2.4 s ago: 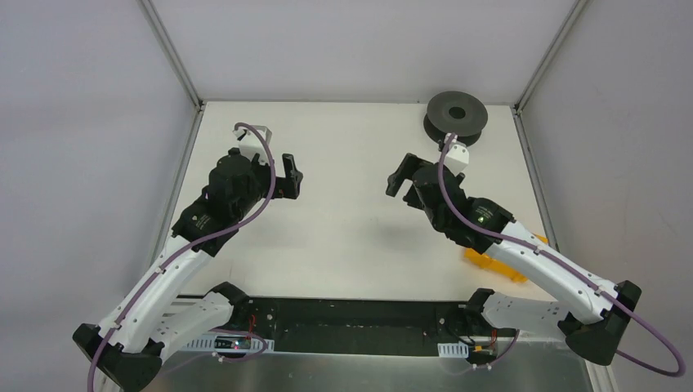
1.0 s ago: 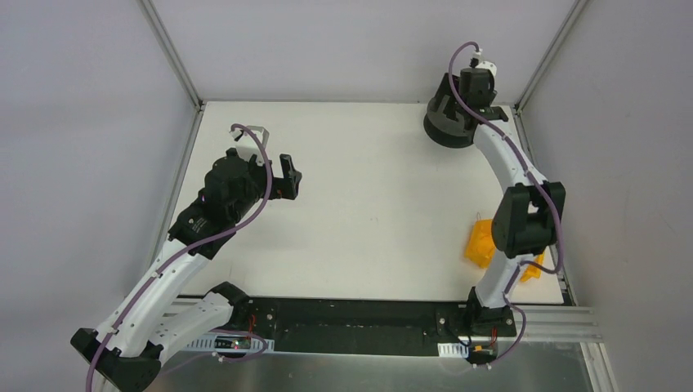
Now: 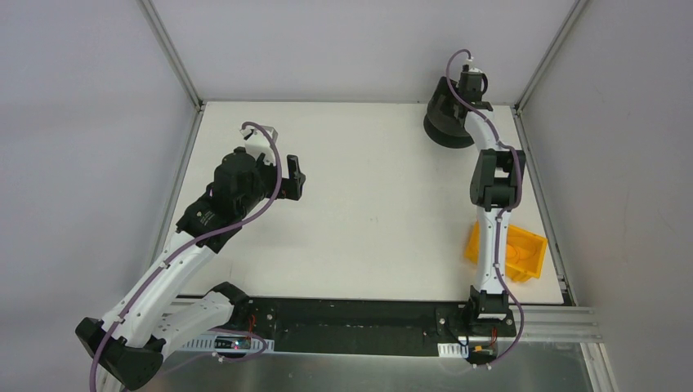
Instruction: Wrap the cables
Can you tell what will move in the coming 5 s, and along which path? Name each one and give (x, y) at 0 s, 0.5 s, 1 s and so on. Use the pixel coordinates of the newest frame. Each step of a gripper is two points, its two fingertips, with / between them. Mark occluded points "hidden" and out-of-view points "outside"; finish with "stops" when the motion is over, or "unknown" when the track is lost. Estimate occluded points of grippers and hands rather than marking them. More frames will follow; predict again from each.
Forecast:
dark grey spool: (455, 119) (421, 141) (355, 195) (344, 204) stops
thin red cable: hidden hidden hidden hidden hidden hidden hidden (492, 199) (435, 175) (401, 184) (399, 224)
robot's left gripper: (269, 168)/(303, 175) (268, 168)/(302, 175) (274, 176)/(305, 177) (264, 171)/(296, 172) (262, 176)/(294, 179) (264, 177)/(295, 180) (264, 177)/(295, 180) (268, 177)/(298, 181) (278, 179)/(306, 186) (299, 186)/(320, 199) (304, 194)/(325, 201)
robot's right gripper: (431, 104)/(454, 113) (403, 123)/(422, 132) (328, 189)/(347, 194) (386, 175)/(402, 185) (478, 197)/(489, 214) (472, 213)/(487, 220) (479, 216)/(485, 219) (489, 161)/(489, 161) (470, 101)/(470, 101) (410, 140)/(410, 140) (415, 201)/(415, 201)

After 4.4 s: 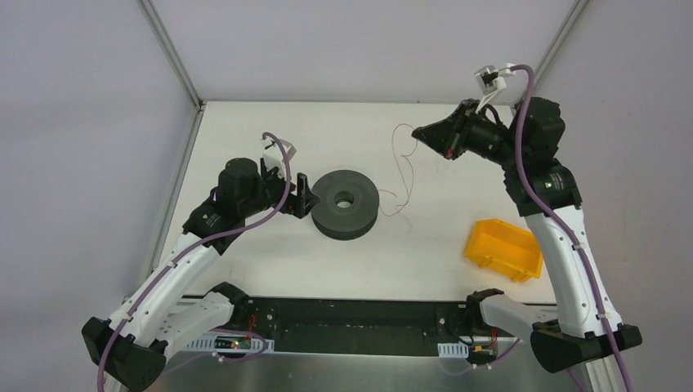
thin red cable: (402, 179) (399, 218) (399, 227) (400, 228) (400, 228) (400, 228) (413, 213) (433, 189) (405, 210) (394, 219) (392, 224)
robot's left gripper: (296, 184)/(319, 196) (303, 192)/(324, 200) (296, 196)/(319, 202) (251, 183)/(282, 188) (244, 181)/(275, 186) (244, 181)/(275, 186) (245, 181)/(276, 186) (268, 184)/(295, 192) (331, 177)/(347, 193) (378, 190)/(385, 206) (395, 204)/(395, 204)
robot's right gripper: (414, 132)/(414, 132) (413, 201)/(413, 201) (447, 202)/(451, 204) (420, 193)/(430, 199) (426, 201)/(437, 209) (432, 213)/(441, 216) (440, 215)/(440, 215) (476, 140)/(476, 140) (398, 202)/(398, 202) (395, 203)/(395, 203) (397, 196)/(404, 193)

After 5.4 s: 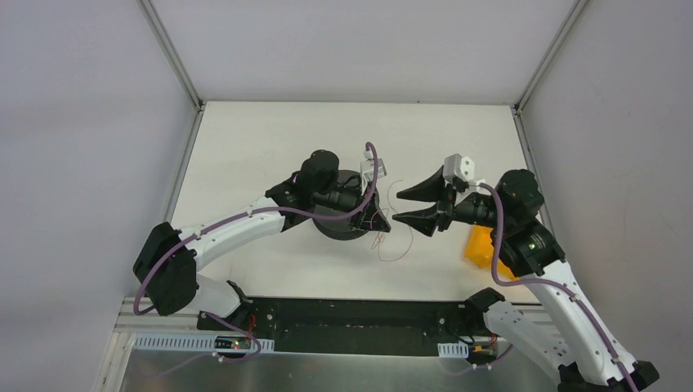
dark grey spool: (344, 204) (344, 204) (344, 204) (344, 204) (344, 204) (344, 201) (341, 194) (339, 214) (336, 231) stops
thin red cable: (390, 228) (390, 232) (389, 233) (392, 228) (403, 220) (416, 220) (417, 219) (414, 214) (427, 200) (433, 196) (416, 209)
robot's left gripper: (392, 227)/(392, 227) (390, 232)/(390, 232) (390, 231)/(390, 231) (382, 219)/(384, 229) (357, 207)/(363, 226) (349, 211)/(352, 231) (347, 194)/(348, 195) (337, 194)/(337, 194) (326, 213)/(327, 213) (328, 219)/(328, 219) (329, 215)/(332, 219)
robot's right gripper: (392, 214)/(396, 195) (384, 223)/(384, 204) (377, 222)/(378, 212) (385, 211)/(385, 211) (429, 189)/(429, 189) (450, 191)/(450, 191) (449, 194)/(449, 194) (437, 197)/(437, 197) (469, 136)/(469, 136) (471, 105)/(471, 105) (400, 186)/(400, 186)

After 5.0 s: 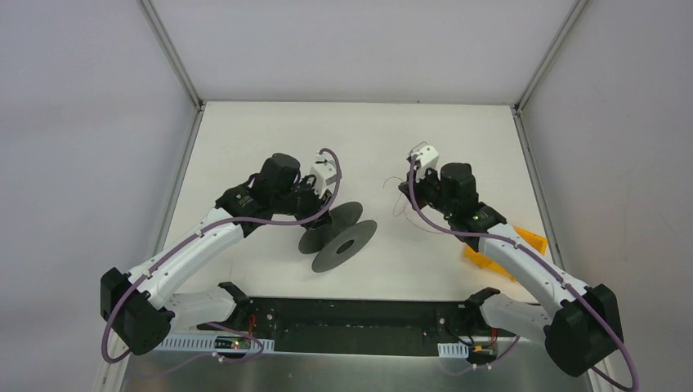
dark grey spool: (338, 236) (344, 232) (340, 234) (337, 236) (330, 242) (324, 237) (331, 225) (336, 221) stops
thin red cable: (416, 209) (406, 209) (408, 210) (408, 213) (406, 217) (401, 214) (398, 208) stops
robot's left gripper: (329, 215)/(332, 219) (327, 209)/(333, 215) (322, 204)/(328, 208) (323, 209)/(328, 212) (323, 208)/(329, 211) (324, 211)/(324, 211) (335, 189)/(336, 189) (338, 178)/(344, 183) (352, 171)/(358, 177) (363, 179)/(365, 180) (363, 176)/(363, 176)
robot's right gripper: (400, 186)/(400, 186) (367, 191)/(367, 191) (352, 200)/(352, 200) (346, 207)/(346, 207) (344, 212)/(344, 212) (354, 203)/(354, 203) (385, 170)/(385, 170) (379, 176)/(379, 176) (374, 183)/(374, 183) (371, 183)/(371, 183) (381, 187)/(386, 177)

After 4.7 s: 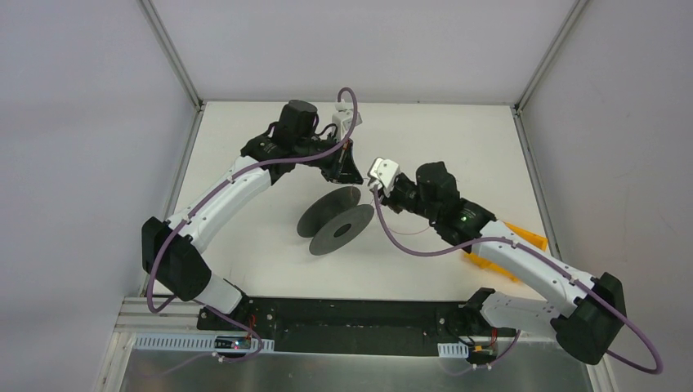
dark grey spool: (336, 221) (336, 221) (336, 221) (336, 221) (336, 221) (336, 221) (332, 223) (325, 227) (320, 230) (319, 231) (318, 236)
robot's left gripper: (364, 179)/(364, 179) (363, 174)/(363, 175) (364, 172)/(364, 173) (363, 173)/(363, 173) (343, 181)/(347, 185) (311, 185)/(327, 195) (312, 195)/(326, 203) (317, 201)/(326, 206) (319, 200)/(326, 204) (314, 204)/(319, 207) (314, 210)/(315, 210)
robot's right gripper: (371, 188)/(373, 184) (375, 190)/(380, 179) (370, 189)/(374, 179) (373, 185)/(373, 185) (369, 179)/(369, 179) (352, 196)/(352, 196) (347, 202)/(347, 202) (344, 203)/(344, 203) (340, 208)/(340, 208) stops

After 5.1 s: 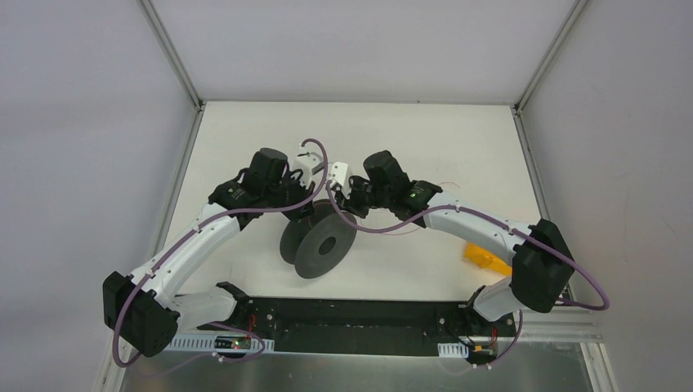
dark grey spool: (318, 238) (307, 236) (304, 232) (291, 221) (268, 203) (267, 197) (279, 196) (285, 199) (292, 172) (293, 169) (297, 179)
thin red cable: (389, 212) (373, 217) (369, 218) (365, 202) (358, 180) (367, 177) (368, 186) (375, 194) (374, 201) (357, 215) (344, 220)
robot's left gripper: (314, 210)/(314, 210) (300, 211)/(301, 211) (297, 206)/(298, 206) (295, 204)/(295, 204) (256, 180)/(256, 180) (250, 177)/(251, 177) (260, 165)/(261, 165) (269, 181)/(269, 181) (267, 155)/(267, 155) (257, 151)/(257, 151) (279, 175)/(279, 175)
robot's right gripper: (336, 207)/(336, 206) (360, 202)/(368, 191) (348, 221)/(358, 213) (339, 237)/(347, 230) (390, 188)/(390, 188) (429, 180)/(429, 180) (422, 201)/(422, 201) (436, 189)/(436, 189) (411, 208)/(411, 208) (364, 240)/(364, 240) (330, 217)/(330, 217)

